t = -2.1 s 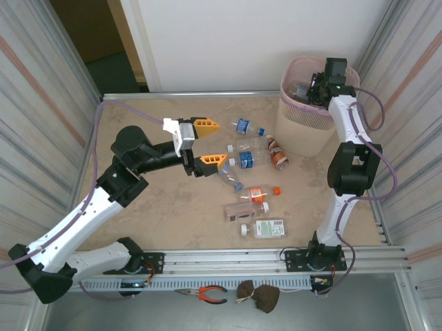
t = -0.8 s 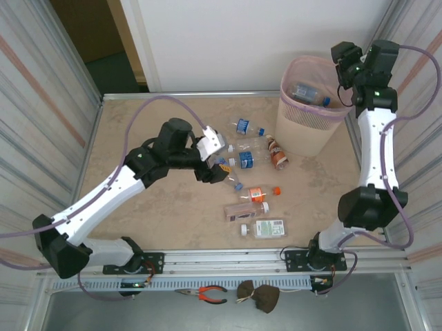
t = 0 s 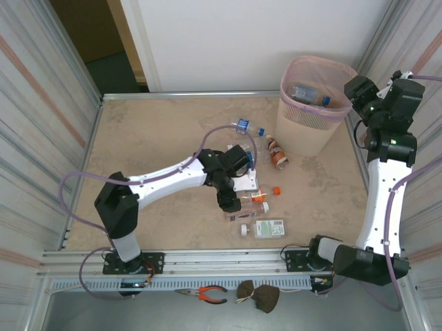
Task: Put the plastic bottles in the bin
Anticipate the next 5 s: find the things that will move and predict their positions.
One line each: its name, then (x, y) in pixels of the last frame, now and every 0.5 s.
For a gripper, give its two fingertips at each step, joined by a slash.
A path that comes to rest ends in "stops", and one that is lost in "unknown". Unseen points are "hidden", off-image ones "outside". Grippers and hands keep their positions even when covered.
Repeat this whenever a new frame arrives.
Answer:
purple-label bottle with white cap: (247, 211) (247, 211) (247, 211) (247, 210) (250, 204) (255, 193) (260, 164) (263, 143) (263, 140) (263, 138) (267, 130)
robot's left gripper: (234, 189)/(236, 208) (236, 201)/(237, 219) (234, 204)/(235, 221) (234, 206)/(235, 219) (235, 204)/(236, 215) (241, 194)/(242, 204) (250, 159)/(252, 171) (256, 146)/(255, 160) (257, 141)/(256, 156) (258, 141)/(257, 155) (252, 131)/(253, 153)
robot's right gripper: (354, 82)/(364, 94) (356, 87)/(365, 100) (356, 89)/(365, 101) (357, 90)/(366, 101) (357, 90)/(366, 102) (357, 87)/(366, 99) (335, 83)/(347, 85) (289, 130)/(299, 102) (276, 145)/(280, 118) (270, 145)/(271, 128) (272, 135)/(275, 121)

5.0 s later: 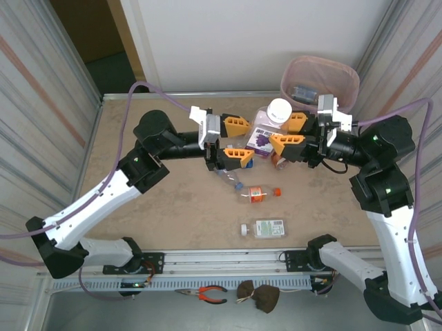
purple-label bottle with white cap: (267, 130) (303, 77) (301, 81) (299, 85) (298, 91) (298, 97) hidden hidden hidden hidden hidden
robot's left gripper: (252, 131)/(253, 153) (241, 129)/(244, 151) (239, 131)/(242, 151) (236, 134)/(241, 153) (236, 134)/(240, 153) (236, 136)/(240, 153) (235, 135)/(240, 153) (235, 137)/(240, 154) (235, 137)/(240, 154) (237, 148)/(242, 164) (251, 189)/(253, 206)
robot's right gripper: (273, 134)/(275, 121) (306, 80)/(314, 75) (318, 67)/(325, 63) (309, 77)/(314, 73) (297, 100)/(300, 96) (295, 118)/(298, 114) (292, 127)/(296, 122) (292, 125)/(298, 118) (304, 104)/(314, 94) (312, 88)/(329, 79) (314, 104)/(336, 98)

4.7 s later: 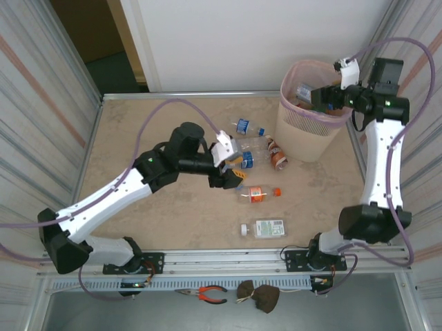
green-label bottle with white cap: (264, 229) (264, 229) (264, 229) (264, 229) (264, 229) (263, 215) (265, 189) (269, 161) (271, 149) (271, 149) (283, 134)
robot's left gripper: (243, 162)/(246, 178) (254, 204)/(255, 222) (258, 218)/(257, 244) (258, 220)/(257, 244) (258, 225)/(258, 241) (256, 214)/(257, 231) (257, 183)/(262, 200) (259, 154)/(266, 171) (268, 149)/(275, 166) (268, 149)/(275, 166) (264, 139)/(274, 162)
robot's right gripper: (313, 92)/(333, 85) (316, 111)/(339, 105) (318, 122)/(343, 115) (316, 127)/(341, 118) (314, 129)/(339, 119) (314, 130)/(340, 120) (312, 129)/(335, 125) (296, 130)/(313, 131) (280, 137)/(293, 138) (281, 139)/(289, 139) (294, 121)/(304, 121)

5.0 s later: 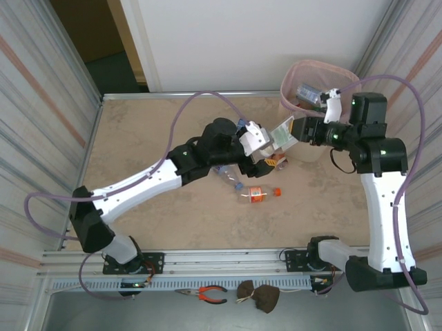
green-label bottle with white cap: (279, 138) (335, 81) (340, 91) (338, 103) (332, 107) (330, 108) (328, 109) stops
robot's left gripper: (265, 140)/(275, 163) (253, 142)/(264, 166) (245, 145)/(256, 169) (242, 147)/(254, 170) (240, 147)/(252, 170) (239, 147)/(251, 170) (234, 144)/(247, 166) (234, 149)/(244, 170) (244, 159)/(250, 178) (260, 172)/(262, 192) (260, 182)/(261, 203)
robot's right gripper: (292, 125)/(301, 125) (342, 72)/(355, 75) (350, 74)/(364, 76) (336, 98)/(348, 100) (325, 105)/(337, 107) (321, 108)/(335, 110) (322, 93)/(341, 96) (332, 79)/(354, 82) (339, 93)/(361, 99) (352, 105)/(374, 112) (351, 104)/(372, 112)

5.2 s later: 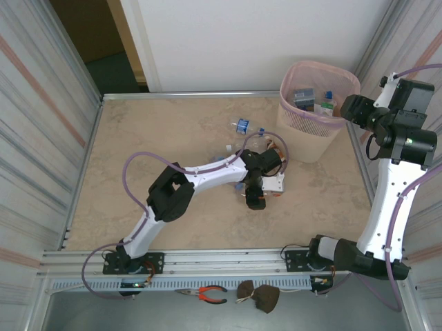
orange-cap bottle: (260, 194) (261, 193) (262, 193) (267, 168) (266, 147) (265, 143) (264, 142) (264, 143) (270, 136) (300, 104) (316, 91)
robot's left gripper: (258, 186)/(259, 206) (257, 192)/(258, 208) (258, 193)/(258, 206) (267, 170)/(269, 183) (265, 145)/(267, 160) (271, 144)/(269, 160) (272, 146)/(269, 162) (272, 146)/(269, 163) (266, 141)/(263, 166) (253, 137)/(254, 162) (251, 139)/(252, 164)
robot's right gripper: (350, 104)/(372, 112) (350, 104)/(372, 112) (351, 104)/(372, 112) (342, 106)/(362, 111) (321, 104)/(337, 98) (280, 140)/(286, 117) (271, 136)/(274, 124) (272, 134)/(274, 125) (273, 130)/(276, 122) (309, 79)/(318, 76) (332, 60)/(340, 60)

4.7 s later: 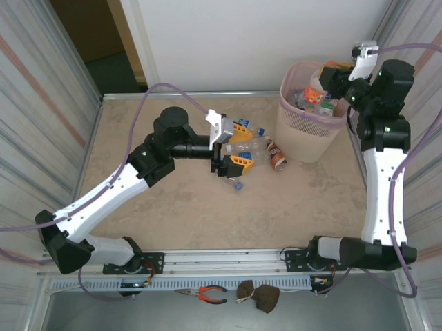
green-label bottle with white cap: (325, 110) (325, 110) (325, 110) (325, 110) hidden hidden (334, 112) stops
orange-cap bottle: (318, 87) (315, 94) (312, 100) (309, 106) (307, 110) stops
robot's left gripper: (252, 139)/(253, 164) (251, 139)/(252, 164) (251, 139)/(252, 164) (250, 139)/(252, 164) (249, 140)/(250, 165) (244, 138)/(248, 162) (238, 133)/(246, 150) (210, 135)/(228, 136) (203, 162)/(219, 151) (209, 168)/(224, 157) (208, 169)/(219, 159)
robot's right gripper: (325, 67)/(333, 66) (327, 67)/(336, 67) (308, 94)/(315, 94) (297, 107)/(303, 105) (295, 108)/(305, 105) (300, 95)/(313, 90) (311, 81)/(327, 76) (312, 92)/(329, 87) (311, 95)/(328, 91) stops

